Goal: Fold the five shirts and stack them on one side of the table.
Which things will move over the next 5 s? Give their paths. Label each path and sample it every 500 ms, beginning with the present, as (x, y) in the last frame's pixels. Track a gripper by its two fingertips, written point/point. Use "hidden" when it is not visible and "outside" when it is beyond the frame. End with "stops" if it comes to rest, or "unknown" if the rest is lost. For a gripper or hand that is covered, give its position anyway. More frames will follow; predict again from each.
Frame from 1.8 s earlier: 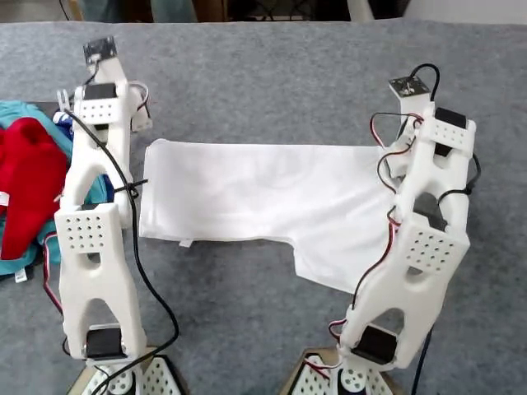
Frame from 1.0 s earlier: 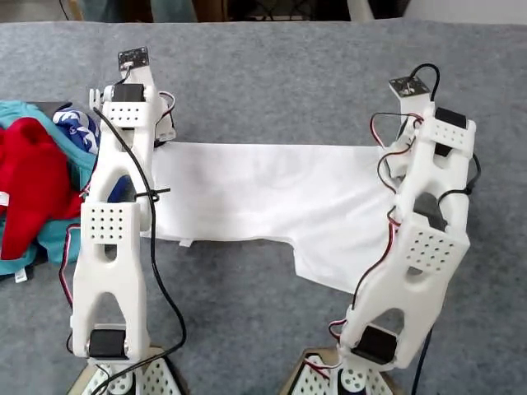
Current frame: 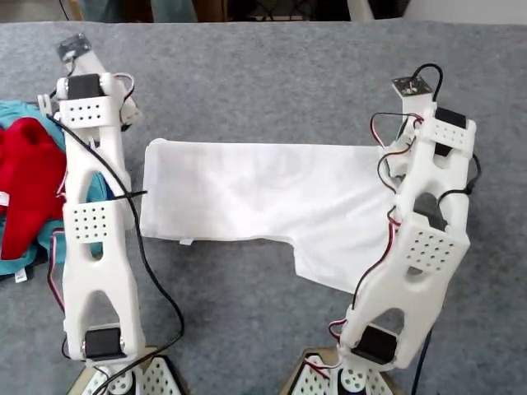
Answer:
white shirt: (278, 204) (278, 204) (278, 204) (278, 204) (278, 204) (278, 204) (278, 204) (278, 204) (276, 199) (274, 194) (272, 190)
left gripper: (124, 130)/(119, 133) (113, 134)/(107, 137) (100, 135)/(93, 138) (92, 150)/(84, 152) (118, 214)/(110, 216) stops
right gripper: (395, 179)/(402, 181) (409, 168)/(416, 170) (410, 158)/(417, 159) (385, 190)/(393, 186) (343, 274)/(350, 254) (337, 289)/(340, 262) (334, 292)/(336, 272) (333, 290)/(334, 281) (335, 266)/(335, 258) (335, 230)/(335, 222) (332, 196)/(332, 187)

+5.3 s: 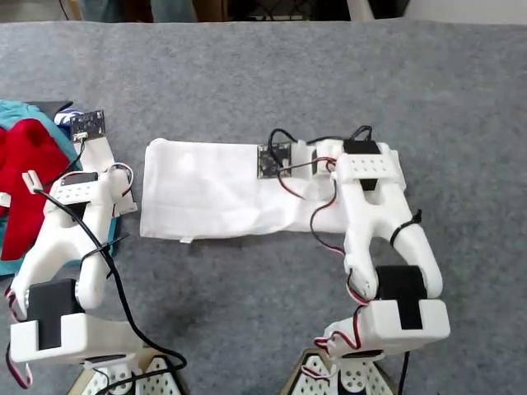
left gripper: (123, 215)/(115, 217) (123, 215)/(115, 217) (123, 215)/(115, 217) (138, 197)/(124, 200) (154, 180)/(132, 184) (162, 178)/(136, 182) (165, 187)/(137, 189) (168, 196)/(138, 197) (159, 197)/(143, 198) (168, 180)/(159, 180) (207, 175)/(200, 175)
right gripper: (331, 189)/(331, 179) (343, 188)/(348, 174) (361, 192)/(371, 184) (386, 186)/(399, 183) (411, 180)/(427, 181) (421, 177)/(438, 180) (421, 176)/(438, 179) (421, 175)/(438, 178) (438, 174)/(455, 178) (489, 180)/(504, 188) outside

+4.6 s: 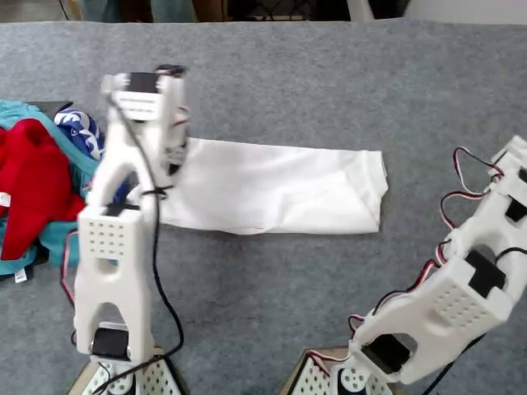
white shirt: (260, 187) (276, 186) (293, 186) (307, 185) (317, 182) (322, 182) (323, 186) (325, 189) stops
left gripper: (170, 175)/(162, 176) (217, 175)/(209, 175) (263, 175)/(256, 173) (308, 179)/(302, 176) (352, 190)/(345, 187) (369, 197)/(362, 194) (384, 207)/(367, 200) (366, 156)/(337, 158) (278, 127)/(249, 132) (198, 153)/(175, 158) (174, 212)/(156, 219)
right gripper: (500, 181)/(515, 191) outside outside outside outside outside outside outside outside (380, 157)/(401, 150) (349, 183)/(374, 172)

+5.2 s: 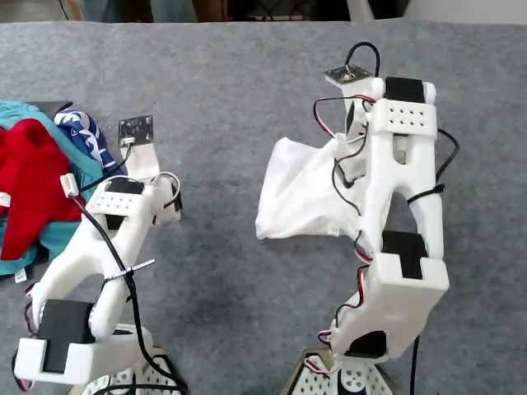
left gripper: (175, 216)/(157, 222) (172, 217)/(154, 223) (172, 217)/(154, 223) (172, 217)/(154, 223) (172, 217)/(154, 223) (173, 217)/(154, 223) (174, 216)/(155, 222) (201, 206)/(182, 211) (287, 186)/(268, 187) (260, 163)/(244, 164) (244, 148)/(229, 148)
right gripper: (348, 187)/(374, 174) (334, 186)/(357, 175) (334, 194)/(351, 186) (339, 198)/(354, 190) (353, 206)/(367, 199) (375, 231)/(389, 226) (388, 249)/(402, 245) (412, 246)/(428, 246) (454, 262)/(470, 264) (451, 262)/(467, 264) (447, 262)/(464, 263)

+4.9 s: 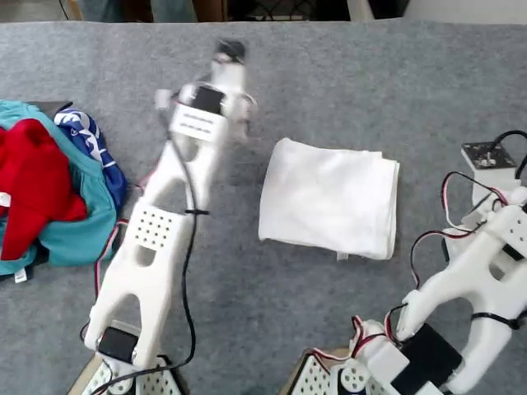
white shirt: (329, 199) (327, 199) (324, 198) (318, 194) stops
left gripper: (239, 146)/(224, 146) (264, 158)/(251, 157) (281, 168)/(271, 166) (267, 162)/(259, 160) (246, 149)/(236, 148) (220, 154)/(211, 153) (237, 185)/(228, 184) (255, 217)/(246, 215) (268, 238)/(260, 235) (278, 236)/(270, 232) (254, 186)/(245, 184)
right gripper: (448, 262)/(464, 263) (445, 262)/(462, 264) (444, 262)/(461, 264) (445, 252)/(462, 255) (421, 207)/(439, 209) (387, 164)/(406, 164) (387, 160)/(406, 160) (387, 157)/(406, 157) (398, 156)/(416, 157) (418, 167)/(436, 170) (396, 210)/(417, 210)

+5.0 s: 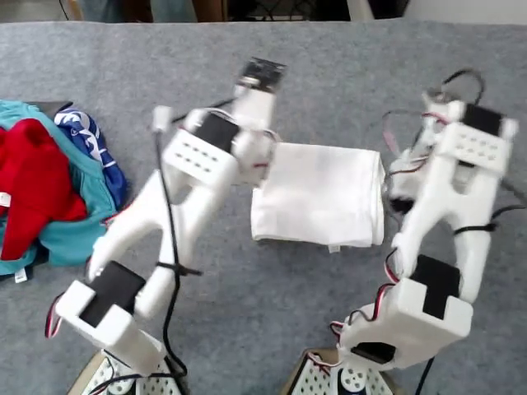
white shirt: (319, 194) (319, 194) (319, 193) (319, 192) (319, 192) (328, 168) (371, 168) (390, 170) stops
red shirt: (32, 184) (32, 184) (32, 184) (32, 184) (32, 184) (32, 184) (32, 184) (32, 184) (32, 184) (33, 183) (49, 180)
left gripper: (254, 186)/(245, 184) (195, 194)/(186, 193) (196, 196)/(187, 194) (197, 197)/(188, 196) (178, 196)/(169, 194) (176, 205)/(167, 203) (175, 207)/(166, 205) (179, 207)/(166, 205) (98, 184)/(82, 194) (41, 173)/(28, 185) (101, 191)/(93, 194)
right gripper: (396, 210)/(417, 210) (365, 229)/(392, 224) (354, 224)/(380, 219) (343, 219)/(369, 214) (343, 219)/(362, 213) (364, 200)/(375, 197) (408, 183)/(417, 183) (426, 183)/(436, 184) (438, 167)/(468, 172) (442, 150)/(490, 159) (437, 151)/(492, 164)

